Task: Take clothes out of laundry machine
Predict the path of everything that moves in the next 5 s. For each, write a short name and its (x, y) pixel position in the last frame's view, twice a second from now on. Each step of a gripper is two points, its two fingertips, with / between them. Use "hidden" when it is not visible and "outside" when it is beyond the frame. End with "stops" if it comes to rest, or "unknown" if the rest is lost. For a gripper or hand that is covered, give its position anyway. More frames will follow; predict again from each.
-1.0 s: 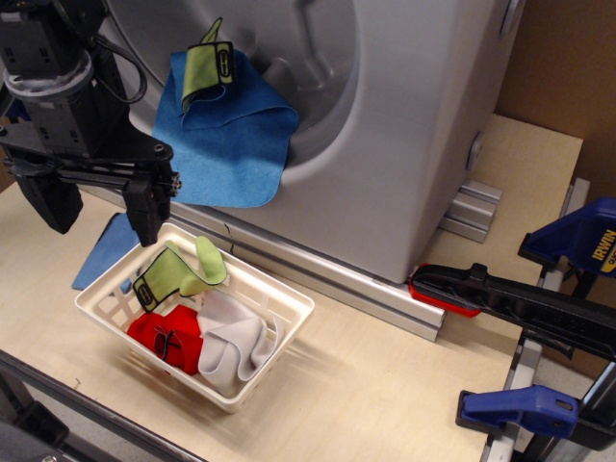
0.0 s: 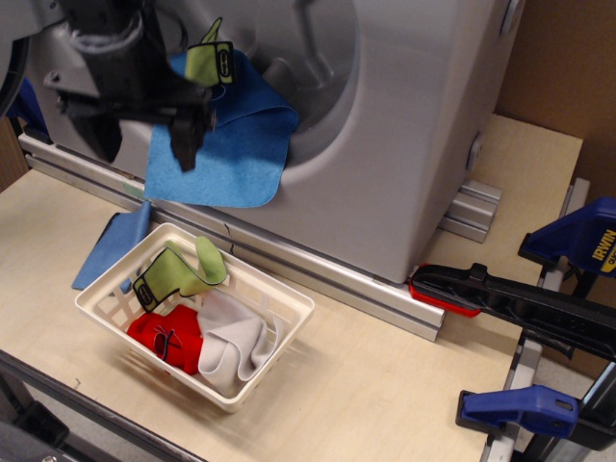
blue cloth: (220, 141) (220, 141) (220, 141) (219, 144) (208, 158) (193, 141) (212, 89) (179, 134) (183, 218) (208, 255) (218, 267)
green sock with black trim: (207, 67) (207, 67) (207, 67) (205, 86) (185, 108) (172, 97) (186, 46) (123, 100) (113, 200) (140, 267) (152, 295)
black gripper: (108, 161)/(187, 170) (148, 101)/(221, 113) (168, 78)/(234, 90) (169, 97)/(233, 110) (168, 121)/(206, 127) (159, 108)/(188, 113) (173, 60)/(200, 62) (112, 119)/(141, 122) (102, 221)/(132, 225) (131, 283)/(158, 285) (143, 305)/(168, 307)

